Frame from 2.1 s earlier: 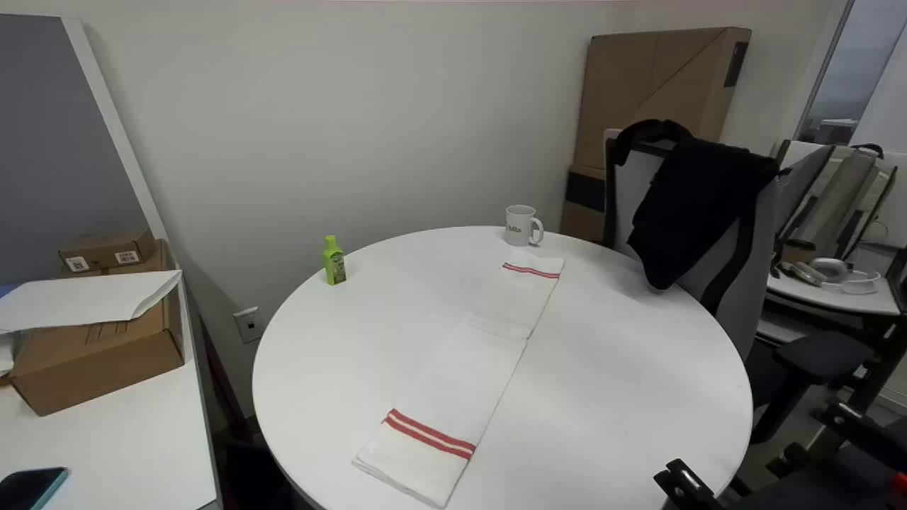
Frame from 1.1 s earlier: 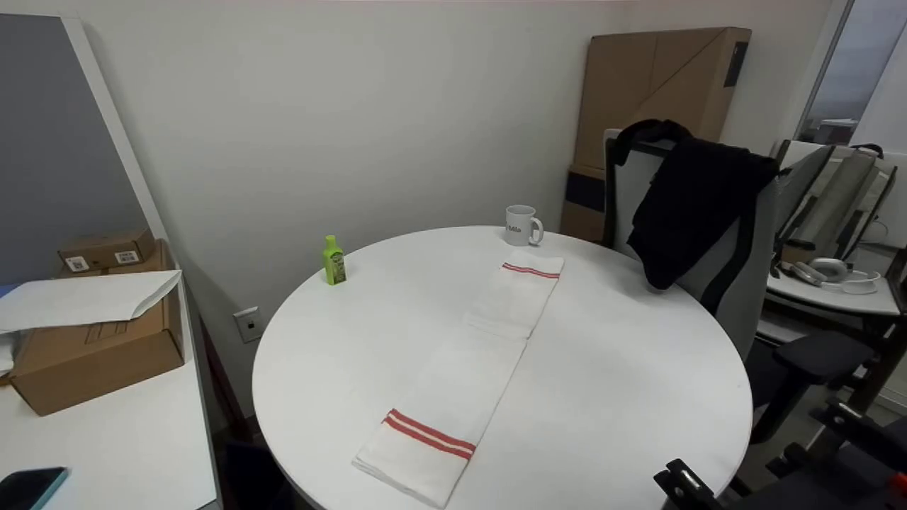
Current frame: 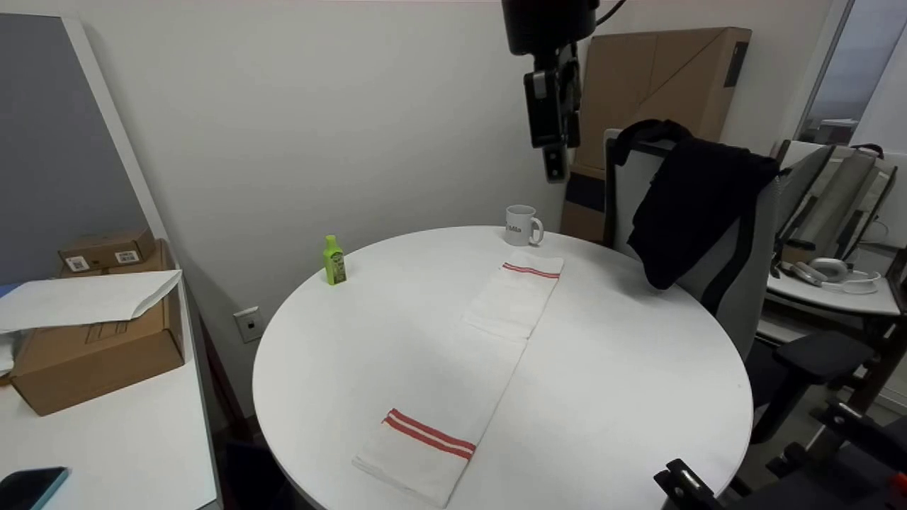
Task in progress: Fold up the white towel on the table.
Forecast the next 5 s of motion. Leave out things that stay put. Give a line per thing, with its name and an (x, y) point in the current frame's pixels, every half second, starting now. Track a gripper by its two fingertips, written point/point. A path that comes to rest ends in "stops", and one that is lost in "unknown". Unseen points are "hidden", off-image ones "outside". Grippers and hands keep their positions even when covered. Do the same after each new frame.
gripper: (573, 144)/(561, 177) (526, 173)/(517, 212) (494, 198)/(483, 241) (480, 212)/(466, 258) (481, 212)/(467, 258) (455, 253)/(439, 305) (420, 286)/(401, 336) (402, 324)/(378, 371) (404, 375)/(376, 426) (394, 406)/(366, 464) (397, 420)/(369, 480)

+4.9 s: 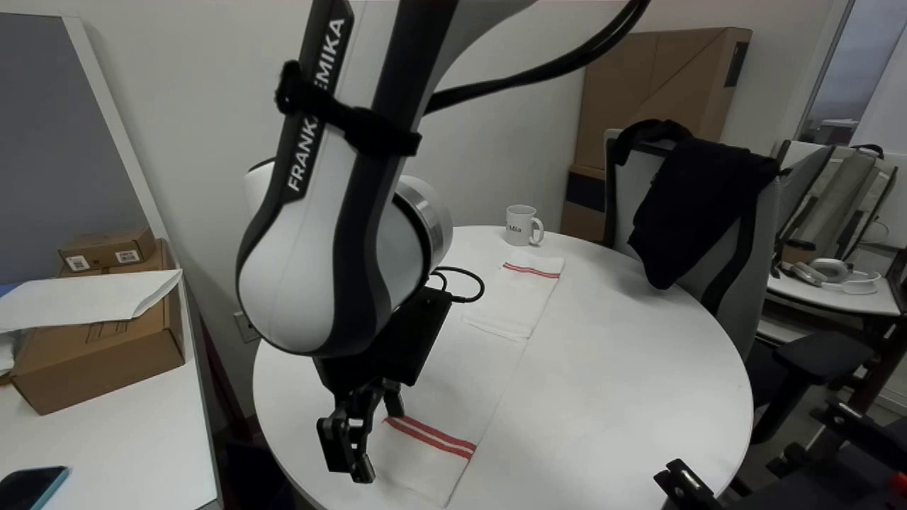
white towel with red stripes: (468, 368) (468, 368) (468, 368) (468, 368) (469, 369) (468, 364) (464, 352) (455, 336) (437, 329) (382, 293) (389, 239)
gripper: (395, 418)/(366, 478) (405, 421)/(378, 482) (410, 425)/(384, 487) (417, 430)/(392, 492) (417, 439)/(397, 489) (409, 453)/(403, 468) (394, 441)/(391, 448) (364, 361)/(360, 368) (339, 310)/(335, 316) (299, 209)/(295, 214) (354, 117)/(351, 121)

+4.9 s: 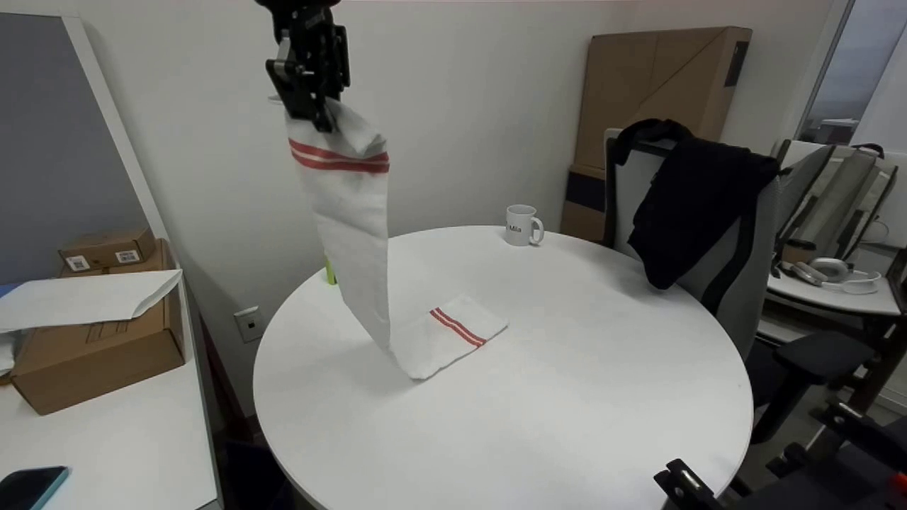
white towel with red stripes: (376, 245) (425, 224) (451, 221) (465, 222) (480, 224) (495, 226) (495, 223) (483, 216) (480, 227) (478, 241) (479, 254)
gripper: (330, 132)/(326, 137) (414, 98)/(411, 101) (450, 95)/(448, 99) (473, 101)/(472, 105) (492, 78)/(491, 82) (503, 101)/(502, 105) (501, 128)/(501, 131) (478, 105)/(478, 109) (472, 121)/(473, 124) (463, 151)/(464, 154) (463, 177)/(464, 180)

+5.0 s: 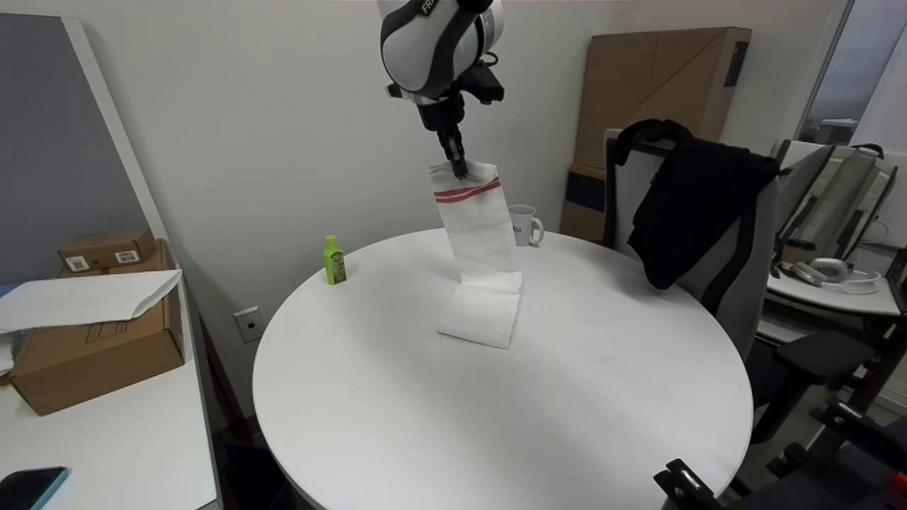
white towel with red stripes: (479, 254) (476, 262) (471, 265) (469, 261) (463, 252) (472, 269) (475, 281) (477, 282) (480, 284) (482, 286) (483, 292)
gripper: (463, 177)/(464, 180) (453, 194)/(454, 197) (448, 200)/(449, 202) (451, 196)/(452, 199) (447, 183)/(449, 186) (469, 216)/(470, 218) (472, 241)/(474, 243) (478, 252)/(480, 254) (497, 259)/(498, 261) (487, 243)/(488, 245) (490, 257)/(491, 260)

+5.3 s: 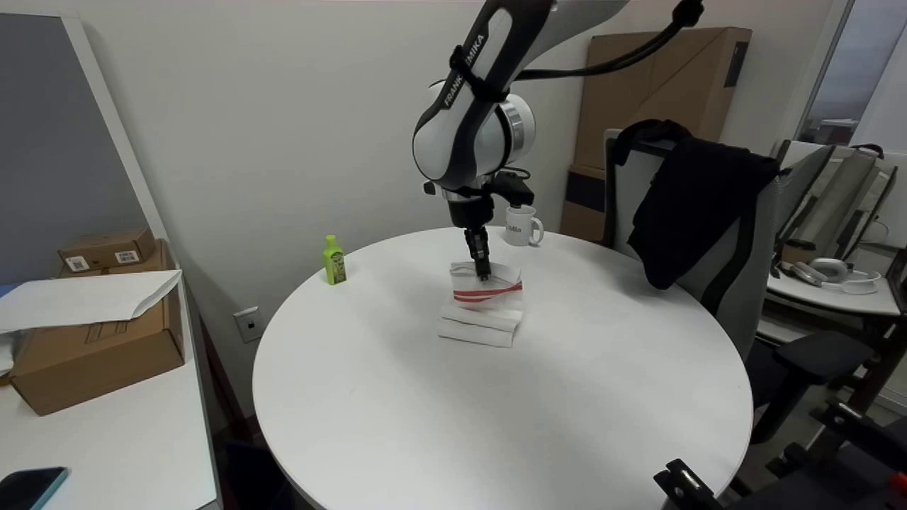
gripper: (485, 279)/(486, 282) (473, 273)/(474, 275) (484, 258)/(484, 261) (490, 271)/(490, 274) (500, 262)/(500, 265) (493, 272)/(493, 275) (476, 299)/(476, 302) (482, 311)/(481, 328) (496, 283)/(491, 308) (516, 252)/(497, 272) (562, 213)/(526, 229)

